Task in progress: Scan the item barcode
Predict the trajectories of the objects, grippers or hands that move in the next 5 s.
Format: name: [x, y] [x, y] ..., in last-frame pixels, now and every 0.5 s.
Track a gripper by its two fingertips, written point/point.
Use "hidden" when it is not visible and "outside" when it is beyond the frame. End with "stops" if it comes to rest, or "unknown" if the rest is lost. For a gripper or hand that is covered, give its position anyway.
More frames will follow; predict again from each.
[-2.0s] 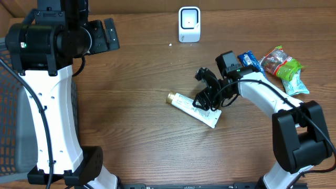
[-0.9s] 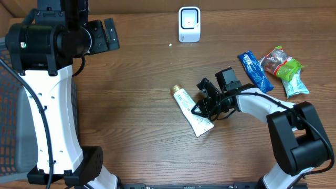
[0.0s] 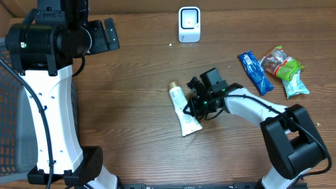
white tube with gold cap: [184, 109] [198, 87] [199, 76] [203, 65] [208, 42] [203, 23] [203, 18] [202, 18] [205, 11] [206, 9] [183, 30]
robot's right gripper: [186, 112]/[186, 112] [197, 90]/[197, 90] [200, 80]/[200, 80] [205, 69]/[205, 69] [207, 50]/[207, 50] [206, 28]/[206, 28] [211, 26]/[211, 26] [205, 22]/[205, 22] [209, 16]/[209, 16] [209, 16]/[209, 16] [187, 34]/[187, 34]

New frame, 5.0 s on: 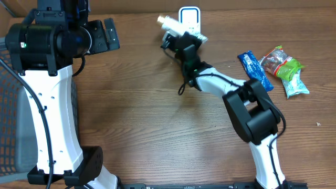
white tube with gold cap: [183, 30] [230, 55] [258, 74] [273, 89] [276, 92] stops
robot's right gripper: [187, 34]/[187, 34] [202, 66]/[202, 66] [273, 77]/[273, 77] [261, 79]/[288, 83] [251, 57]/[278, 57] [256, 73]/[285, 68] [264, 64]/[298, 60] [253, 98]/[283, 93] [245, 108]/[272, 104] stops

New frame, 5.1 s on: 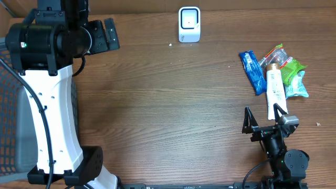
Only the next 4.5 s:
robot's left gripper: [80, 44]/[114, 35] [80, 35]/[113, 26] [90, 82]/[120, 79] [90, 104]/[119, 102] [97, 111]/[125, 112] stops

